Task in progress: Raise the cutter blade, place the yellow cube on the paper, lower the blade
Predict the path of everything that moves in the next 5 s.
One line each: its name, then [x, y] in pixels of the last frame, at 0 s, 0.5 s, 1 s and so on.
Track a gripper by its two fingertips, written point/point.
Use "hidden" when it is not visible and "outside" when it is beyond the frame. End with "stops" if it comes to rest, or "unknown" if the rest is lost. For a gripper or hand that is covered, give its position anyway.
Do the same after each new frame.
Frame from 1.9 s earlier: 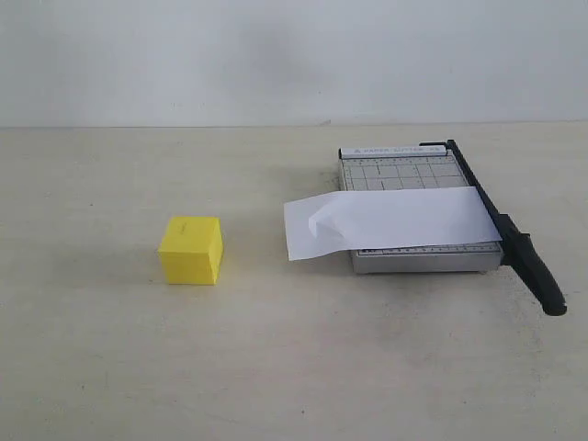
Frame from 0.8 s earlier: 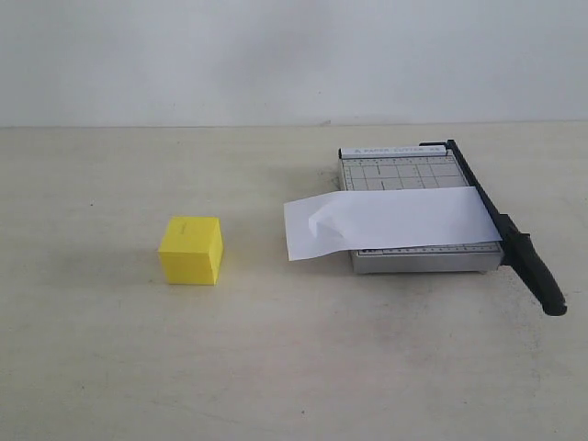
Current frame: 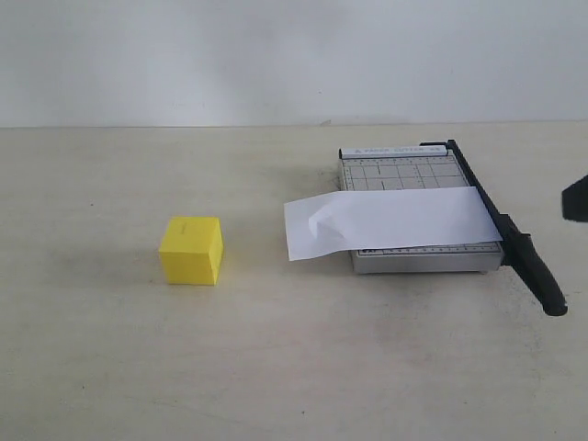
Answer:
black cutter blade arm: [510, 235] [510, 235] [510, 235] [510, 235] [511, 230] [515, 216] [519, 203] [521, 191] [522, 186] stops
robot's right gripper: outside [541, 255]/outside [526, 259]/[586, 249] [524, 249]/[585, 238] [519, 262]/[579, 252] [541, 258]/[564, 254] [555, 202]/[580, 198] [558, 186]/[583, 183] [560, 180]/[585, 176] [573, 34]/outside outside

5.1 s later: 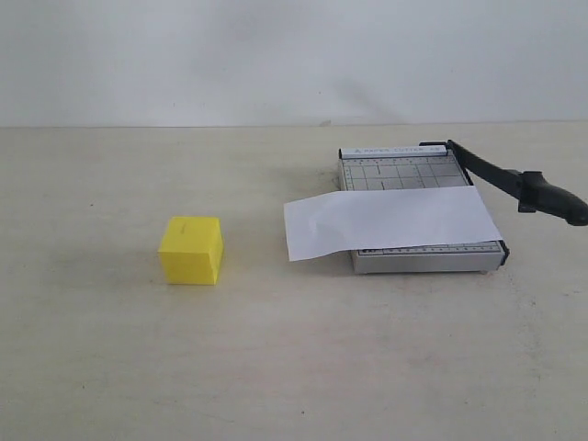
robot's left gripper: outside outside outside outside outside outside outside outside outside outside [32, 98]/[35, 99]

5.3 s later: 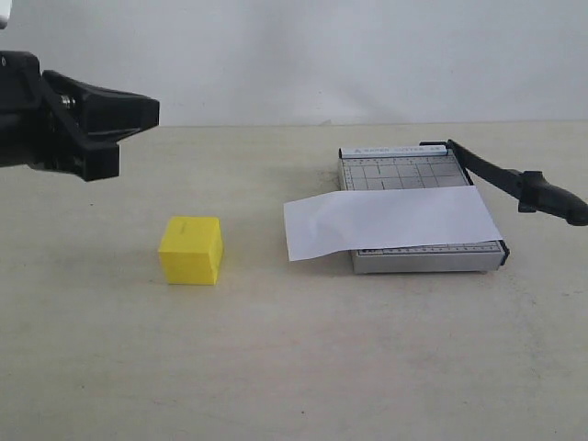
white paper strip: [389, 220] [389, 220] [389, 220] [389, 220] [389, 220] [389, 220] [389, 220] [408, 222] [415, 220] [417, 218] [418, 217]
robot's left gripper: [152, 107]/[155, 109] [219, 132]/[222, 134] [304, 154]/[307, 157] [340, 162]/[343, 164] [378, 187]/[381, 189] [393, 187]/[396, 189] [389, 205]/[392, 207] [408, 219]/[410, 221] [424, 222]/[426, 224] [424, 221]/[426, 223] [433, 202]/[436, 204]

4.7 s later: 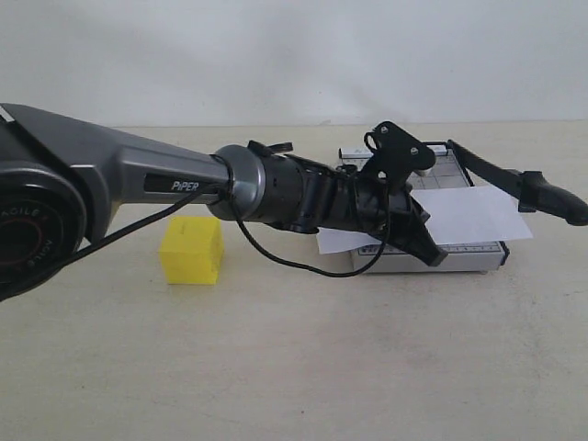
robot's left gripper: [425, 218]/[428, 220] [432, 191]/[444, 201] [362, 119]/[400, 138] [189, 95]/[248, 105] [139, 185]/[211, 197] [130, 203]/[202, 215] [135, 206]/[207, 216] [137, 215]/[208, 222] [148, 221]/[217, 229] [156, 237]/[222, 247] [141, 237]/[207, 239]

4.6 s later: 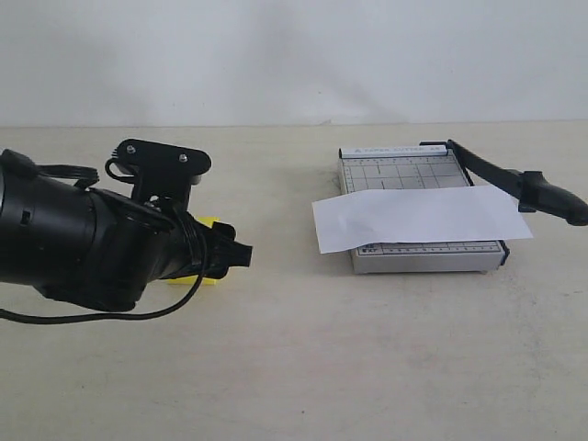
yellow cube: [191, 250] [193, 248] [196, 246] [198, 249] [200, 252] [200, 251] [201, 251] [219, 241] [303, 193] [388, 144] [408, 169]
robot's left gripper: [154, 237]/[220, 247] [143, 238]/[208, 240] [148, 236]/[212, 238] [150, 225]/[215, 225] [149, 220]/[224, 219] [146, 222]/[233, 219] [155, 246]/[240, 243] [167, 250]/[224, 248] [204, 226]/[256, 222] [345, 138]/[395, 140] [379, 155]/[415, 189]

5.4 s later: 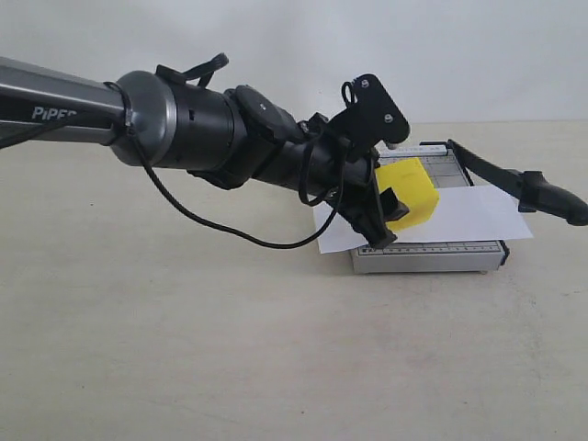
yellow cube: [404, 195] [400, 190] [401, 188] [399, 198] [391, 200] stops
robot's left gripper: [379, 172]/[405, 214] [377, 169]/[403, 210] [376, 167]/[404, 208] [376, 166]/[408, 204] [369, 156]/[417, 203] [387, 93]/[424, 124] [396, 131]/[399, 134] [356, 129]/[359, 132] [227, 203]/[230, 206] [152, 277]/[155, 281] [86, 264]/[89, 269]

